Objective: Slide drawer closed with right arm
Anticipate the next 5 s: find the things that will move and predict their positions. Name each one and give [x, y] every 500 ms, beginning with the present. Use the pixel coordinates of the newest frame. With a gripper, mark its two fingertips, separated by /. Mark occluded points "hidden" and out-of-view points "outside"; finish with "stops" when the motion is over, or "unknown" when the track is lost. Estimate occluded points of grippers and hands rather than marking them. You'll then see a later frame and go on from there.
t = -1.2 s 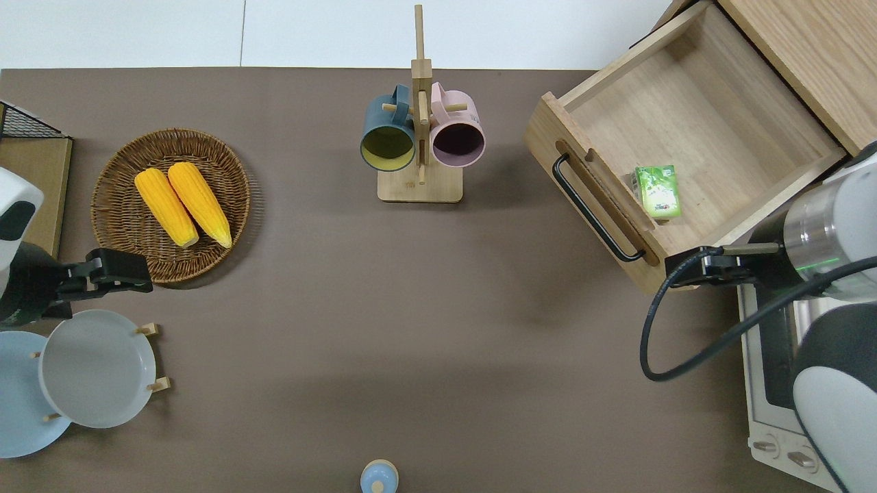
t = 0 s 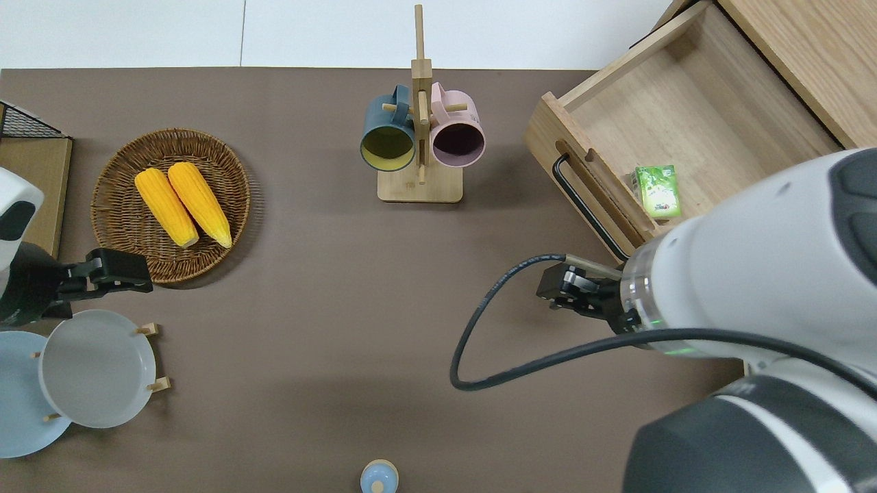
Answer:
wooden drawer with black handle: [689, 145] [689, 145] [689, 145] [689, 145] [690, 144] [691, 143] [692, 142] [722, 121] [752, 99] [780, 79] [800, 64]
right gripper: [544, 275]/[539, 294] [512, 278]/[506, 293] [524, 273]/[528, 287] [538, 257]/[545, 268] [557, 239]/[565, 249] [579, 221]/[587, 231] [600, 203]/[608, 212] [630, 180]/[638, 190] [659, 158]/[667, 167] [687, 137]/[695, 146] [707, 122]/[715, 132]

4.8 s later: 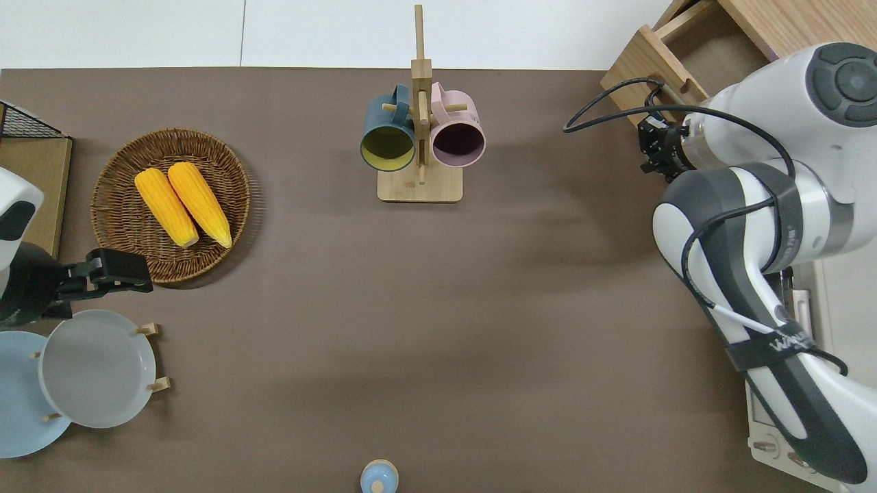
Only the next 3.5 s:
wooden drawer with black handle: [785, 75] [822, 48] [839, 36] stops
right gripper: [692, 133]/[700, 142] [729, 107]/[737, 117] [745, 95]/[754, 104] [745, 95]/[753, 105] [721, 117]/[729, 128] [685, 166]/[690, 179] [690, 205]/[694, 221] [694, 244]/[697, 264]

